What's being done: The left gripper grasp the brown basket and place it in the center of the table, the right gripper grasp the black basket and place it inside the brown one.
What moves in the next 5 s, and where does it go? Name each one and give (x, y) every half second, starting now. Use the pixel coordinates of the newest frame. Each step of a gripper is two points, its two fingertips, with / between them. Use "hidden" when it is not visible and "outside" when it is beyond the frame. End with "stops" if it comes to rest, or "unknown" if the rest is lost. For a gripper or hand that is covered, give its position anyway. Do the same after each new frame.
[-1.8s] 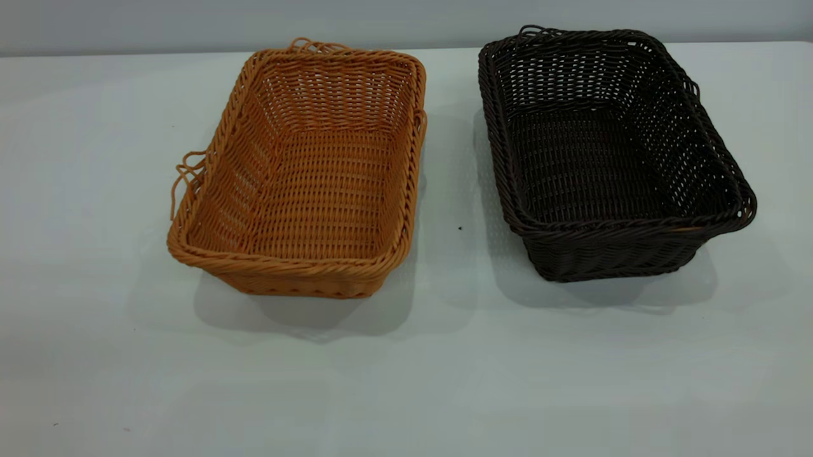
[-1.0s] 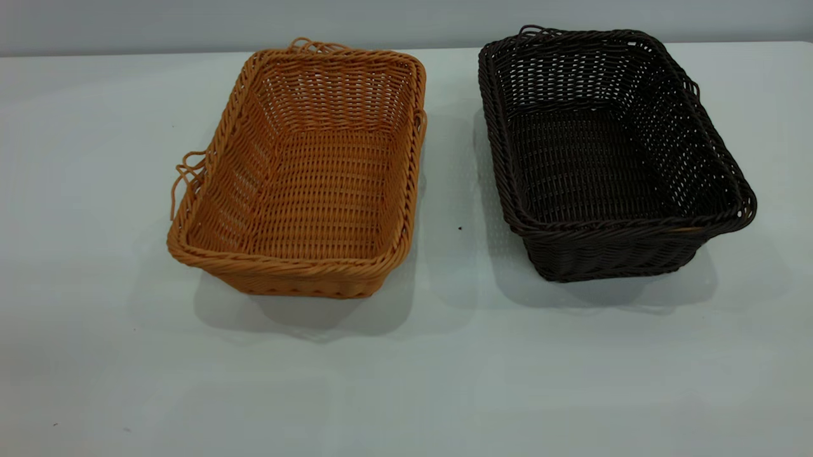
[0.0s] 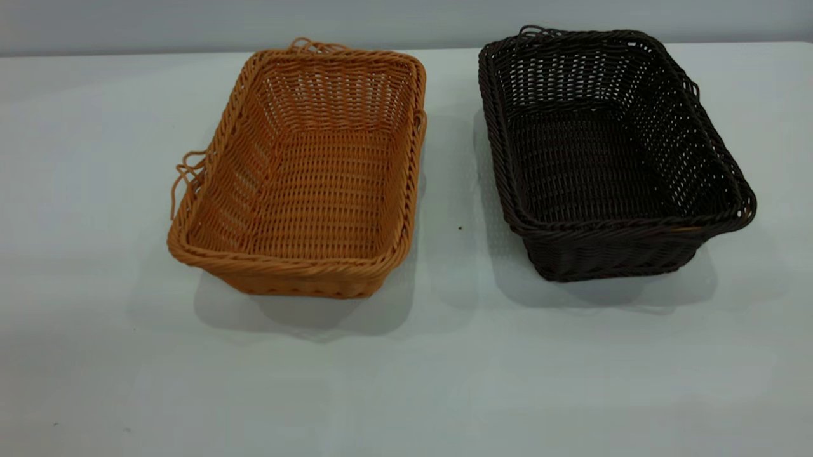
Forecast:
black wicker basket: (608, 154) (608, 154) (608, 154) (608, 154) (608, 154) (608, 154) (609, 154) (610, 154) (605, 154) (595, 154) (586, 150)
robot's left gripper: outside outside outside outside outside outside outside/(11, 76) (110, 102)/(162, 96) (204, 153)/(250, 151) (228, 185)/(251, 184) (223, 179)/(230, 180)
robot's right gripper: outside outside (567, 230)/(636, 266) (532, 208)/(572, 269) (590, 223)/(617, 281) (594, 219)/(614, 269) (607, 265)/(630, 313) (606, 267)/(630, 314) (604, 267)/(627, 314) (610, 279)/(620, 299) (620, 248)/(626, 257)

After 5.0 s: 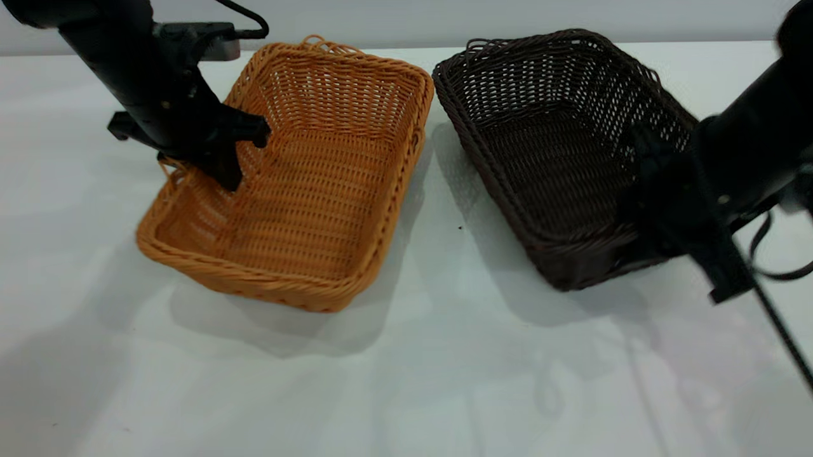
brown wicker basket: (293, 178) (312, 185) (330, 192) (341, 196) (370, 192) (389, 182) (400, 173) (400, 173) (400, 173) (407, 173) (401, 184)
black wicker basket: (586, 155) (585, 90) (585, 26) (592, 11) (614, 10) (626, 8) (630, 8) (554, 14) (440, 43) (399, 96) (402, 149)
robot's left gripper: (226, 181)/(233, 181) (216, 150)/(221, 154) (320, 131)/(321, 138) (358, 131)/(358, 141) (388, 97)/(390, 141) (382, 55)/(396, 99) outside outside outside outside outside
robot's right gripper: (616, 256)/(621, 265) (635, 121)/(641, 129) outside/(654, 5) outside outside outside outside outside/(637, 6) (574, 44)/(583, 51) (519, 143)/(528, 148) (550, 174)/(560, 177)

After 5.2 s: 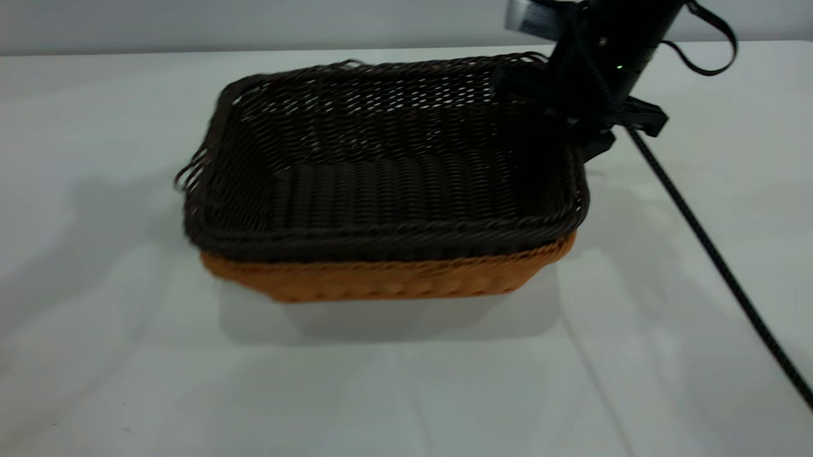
brown wicker basket: (387, 196) (384, 201) (380, 206) stops
black wicker basket: (387, 165) (384, 172) (380, 179) stops
robot's right gripper: (525, 185)/(536, 187) (496, 166)/(541, 171) outside outside stops

